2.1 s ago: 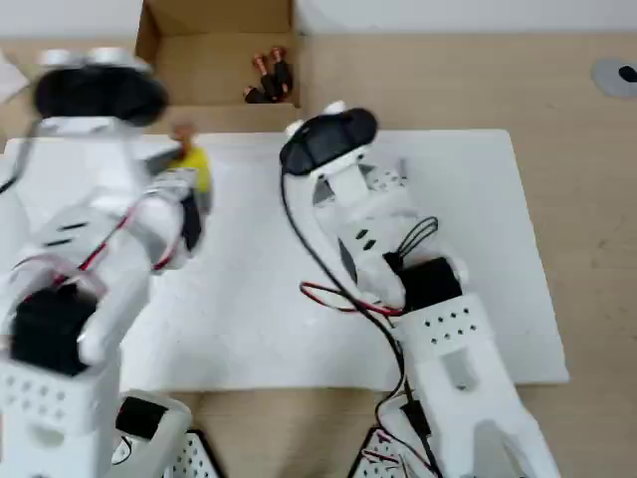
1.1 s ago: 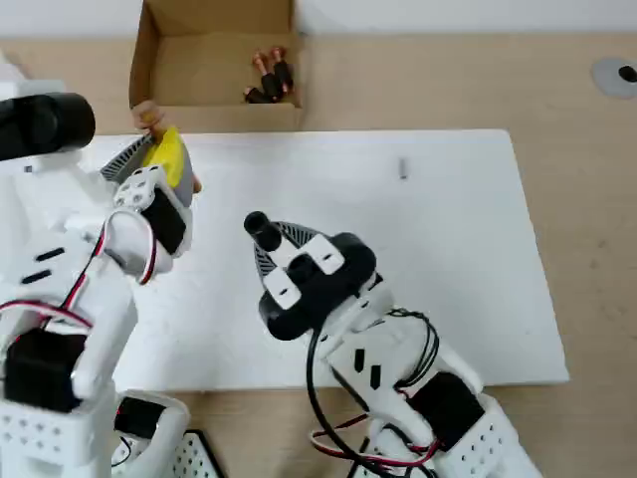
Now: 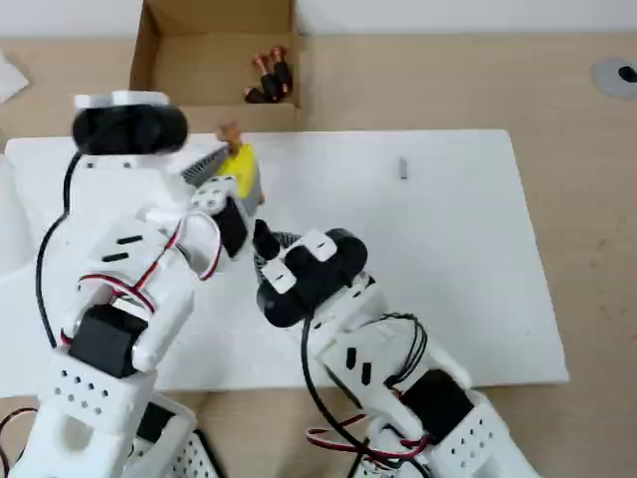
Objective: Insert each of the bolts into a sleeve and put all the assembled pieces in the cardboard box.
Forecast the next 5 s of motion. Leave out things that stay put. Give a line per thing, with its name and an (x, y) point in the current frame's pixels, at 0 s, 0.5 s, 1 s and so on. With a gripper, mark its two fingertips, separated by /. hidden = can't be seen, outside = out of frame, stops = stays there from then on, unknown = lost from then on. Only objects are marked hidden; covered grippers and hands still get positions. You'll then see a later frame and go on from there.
copper bolt: (245, 165) (249, 166) (244, 173) (243, 172) (243, 171) (245, 173) (253, 182) (254, 183) hidden hidden (312, 267)
black sleeve: (265, 239) (266, 240) (269, 228) (269, 226) (269, 224) (270, 224) (275, 223) (275, 223) hidden hidden hidden
left gripper: (230, 145)/(248, 143) (234, 147)/(253, 144) (226, 154)/(247, 151) (226, 153)/(246, 150) (226, 152)/(246, 149) (228, 156)/(248, 153) (236, 170)/(256, 166) (235, 173)/(258, 170) (224, 184)/(256, 181) (199, 183)/(238, 179) (184, 184)/(220, 178)
right gripper: (256, 251)/(278, 233) (256, 252)/(279, 233) (262, 242)/(283, 226) (261, 240)/(282, 224) (261, 238)/(282, 222) (262, 238)/(282, 222) (265, 236)/(286, 220) (264, 236)/(285, 220) (263, 237)/(284, 221) (273, 213)/(293, 199) (303, 175)/(323, 166)

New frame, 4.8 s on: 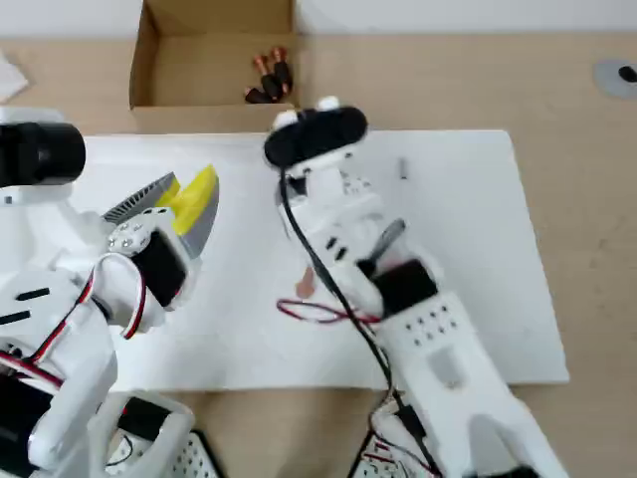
copper bolt: (312, 267) (312, 267) (312, 266) (317, 267) (339, 271) (343, 271) (343, 271) hidden (303, 261) (239, 243) (202, 248)
left gripper: (173, 173)/(212, 165) (199, 199)/(231, 197) (254, 224)/(282, 220) (301, 243)/(326, 239) (314, 248)/(340, 244) (327, 260)/(354, 258) (328, 271)/(354, 271) (330, 279)/(348, 280) (304, 271)/(317, 274) (229, 242)/(238, 254) (191, 245)/(199, 261)
right gripper: (290, 174)/(310, 164) (323, 175)/(344, 167) (353, 186)/(374, 181) (376, 196)/(397, 192) (380, 202)/(401, 198) (401, 211)/(422, 208) (408, 214)/(429, 211) stops

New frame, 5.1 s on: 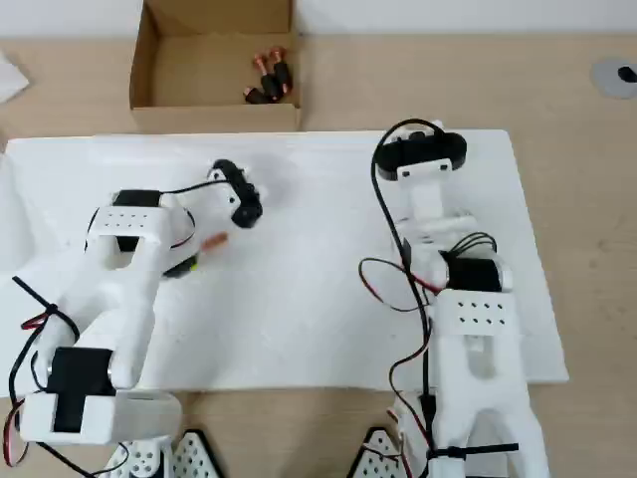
copper bolt: (197, 250) (195, 244) (194, 243) (194, 243) (194, 243) (193, 240) (186, 230) (184, 251) (179, 180) (179, 119) (199, 98)
left gripper: (186, 248)/(194, 264) (186, 239)/(200, 260) (170, 245)/(190, 232) (173, 259)/(184, 230) (191, 258)/(182, 238) (186, 252)/(180, 240) (172, 241)/(169, 229) (164, 256)/(167, 245) (163, 168)/(174, 161) (167, 72)/(185, 66) (195, 74)/(215, 73)
right gripper: (408, 214)/(429, 211) (406, 219)/(427, 216) (406, 221)/(427, 218) (408, 221)/(429, 218) (410, 222)/(431, 219) (410, 222)/(431, 219) (410, 222)/(431, 219) (410, 222)/(431, 219) (380, 208)/(401, 203) (299, 179)/(320, 168) (254, 224)/(273, 208)

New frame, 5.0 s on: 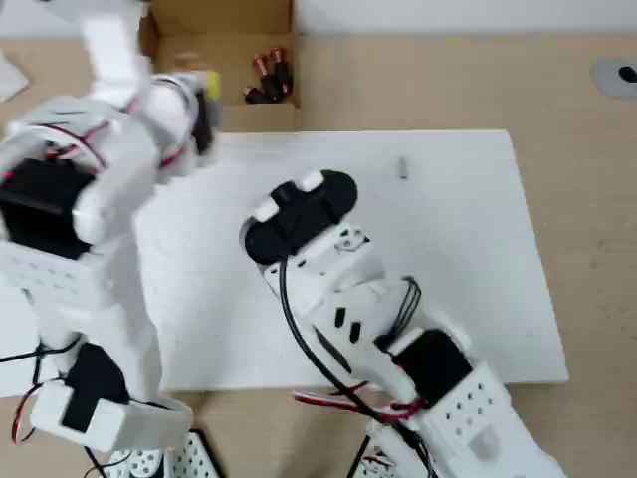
copper bolt: (199, 98) (222, 122) (233, 131) (194, 144) (123, 160) (89, 176) (62, 191) (56, 213) (47, 220) stops
left gripper: (195, 74)/(215, 73) (219, 81)/(238, 78) (218, 98)/(239, 93) (170, 119)/(193, 111) (93, 142)/(116, 130) (54, 163)/(77, 147) (22, 185)/(45, 163) (14, 208)/(38, 185) (3, 216)/(26, 192) stops
right gripper: (254, 224)/(273, 208) (246, 218)/(265, 202) (247, 217)/(265, 201) (255, 230)/(272, 214) (269, 251)/(284, 236) (269, 253)/(285, 237) (270, 255)/(298, 221) (277, 251)/(313, 210) (303, 238)/(338, 206) (279, 242)/(317, 230) (299, 245)/(336, 246)

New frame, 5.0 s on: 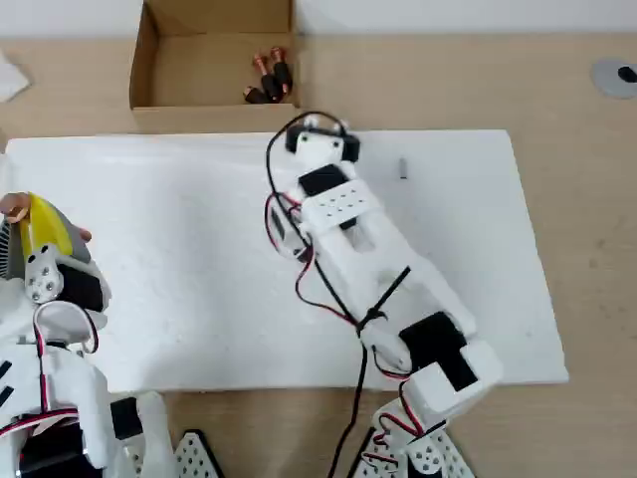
copper bolt: (50, 221) (50, 221) (50, 221) (50, 221) (50, 221) (50, 221) (53, 225) (55, 227) (57, 223) (89, 216) (130, 206)
black sleeve: (307, 250) (307, 250) (307, 250) (322, 259) (317, 260) (312, 262) (305, 262) (302, 263) hidden hidden hidden
left gripper: (7, 217)/(30, 193) (7, 217)/(30, 193) (7, 217)/(30, 193) (7, 217)/(30, 193) (7, 217)/(30, 193) (7, 217)/(30, 193) (10, 220)/(33, 196) (12, 222)/(35, 198) (15, 218)/(37, 195) (51, 207)/(75, 187) (96, 193)/(121, 176)
right gripper: (299, 245)/(336, 246) (299, 245)/(335, 247) (296, 246)/(332, 248) (314, 254)/(348, 255) (305, 257)/(340, 252) (294, 264)/(327, 255) (292, 265)/(316, 258) (292, 266)/(312, 260) (275, 225)/(295, 218) (266, 227)/(284, 214) (260, 238)/(279, 222)

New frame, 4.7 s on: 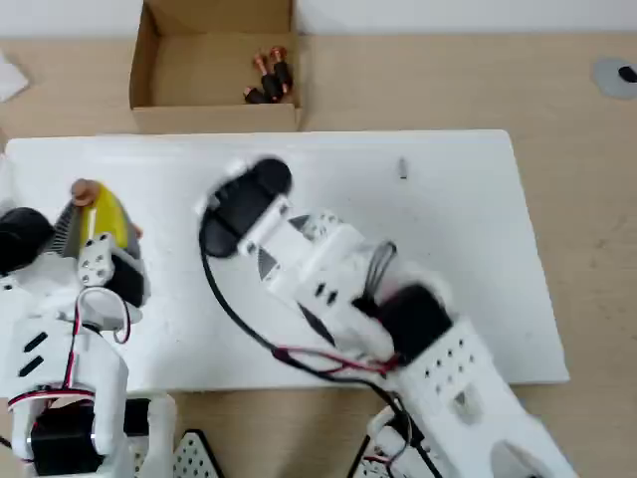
copper bolt: (110, 212) (144, 202) (177, 191) (204, 181) (186, 162) (206, 161) (235, 171) (238, 177) (225, 177) (228, 192) (230, 182)
black sleeve: hidden hidden hidden hidden (272, 216) (264, 221) (259, 225) stops
left gripper: (75, 201)/(99, 182) (110, 187)/(136, 171) (146, 173)/(173, 160) (173, 159)/(201, 148) (152, 142)/(179, 128) (173, 139)/(201, 125) (205, 147)/(232, 135) (207, 152)/(235, 142) (191, 150)/(221, 139) (196, 164)/(226, 153) (198, 154)/(229, 143)
right gripper: (265, 243)/(283, 226) (257, 235)/(276, 219) (250, 227)/(269, 211) (245, 219)/(264, 204) (254, 223)/(275, 206) (254, 232)/(277, 213) (249, 235)/(273, 214) stops

